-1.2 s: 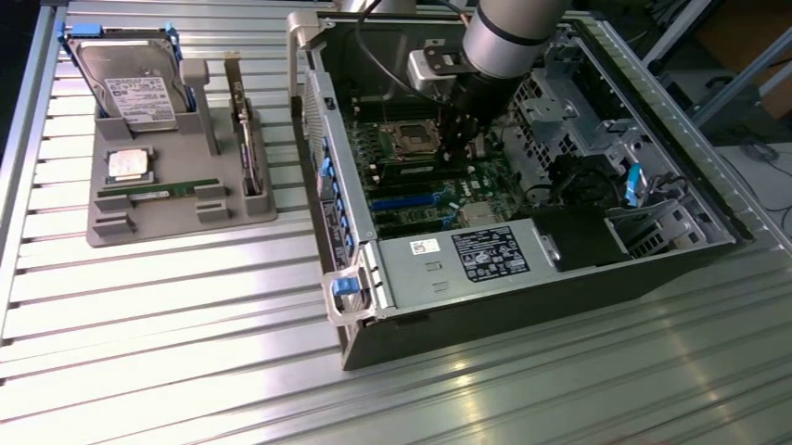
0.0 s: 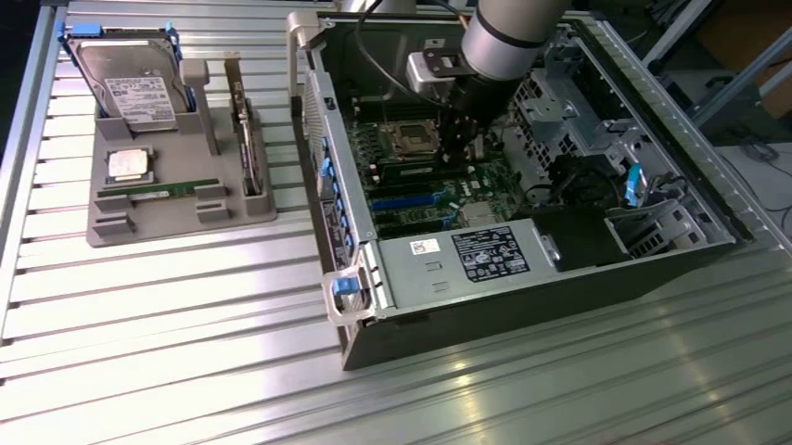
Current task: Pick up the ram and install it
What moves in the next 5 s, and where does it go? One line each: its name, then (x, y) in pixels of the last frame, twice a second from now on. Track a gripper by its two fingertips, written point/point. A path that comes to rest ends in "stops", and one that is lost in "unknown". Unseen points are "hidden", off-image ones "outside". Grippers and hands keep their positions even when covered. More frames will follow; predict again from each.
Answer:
black robot gripper: (443, 167)/(442, 162) (442, 169)/(441, 164) (442, 171)/(441, 162) (445, 167)/(442, 157) (451, 157)/(447, 147) (452, 155)/(448, 145) (452, 155)/(448, 145) (451, 154)/(448, 145) (456, 151)/(455, 146) (466, 150)/(465, 146) (474, 150)/(473, 146)

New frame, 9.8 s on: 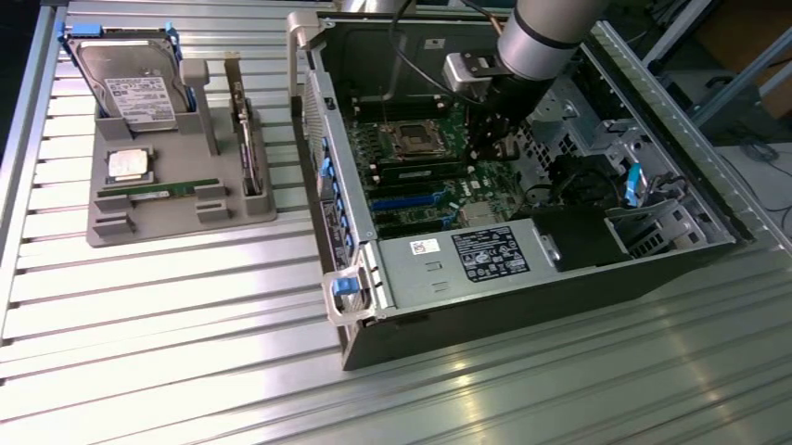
black robot gripper: (471, 163)/(470, 159) (471, 161)/(469, 158) (470, 159)/(468, 156) (469, 158)/(468, 154) (468, 156)/(467, 152) (448, 157)/(447, 154) (428, 159)/(427, 155) (418, 160)/(417, 156) (413, 161)/(411, 158) stops

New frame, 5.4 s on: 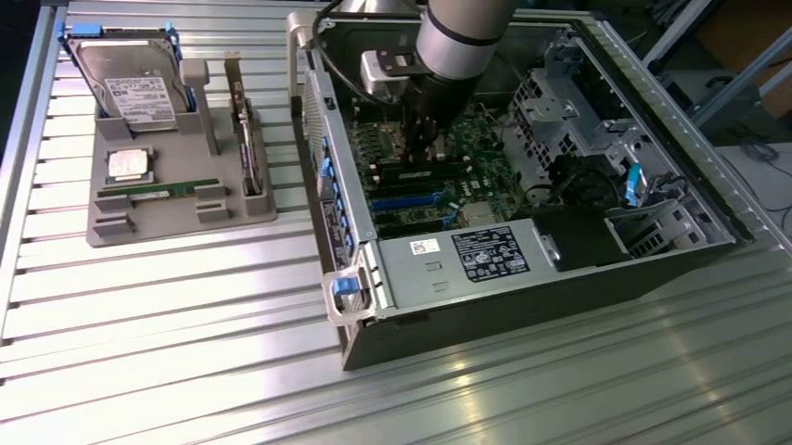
black robot gripper: (410, 167)/(408, 163) (408, 168)/(407, 164) (409, 167)/(408, 163) (411, 161)/(410, 157) (423, 157)/(421, 153) (443, 155)/(442, 151) stops

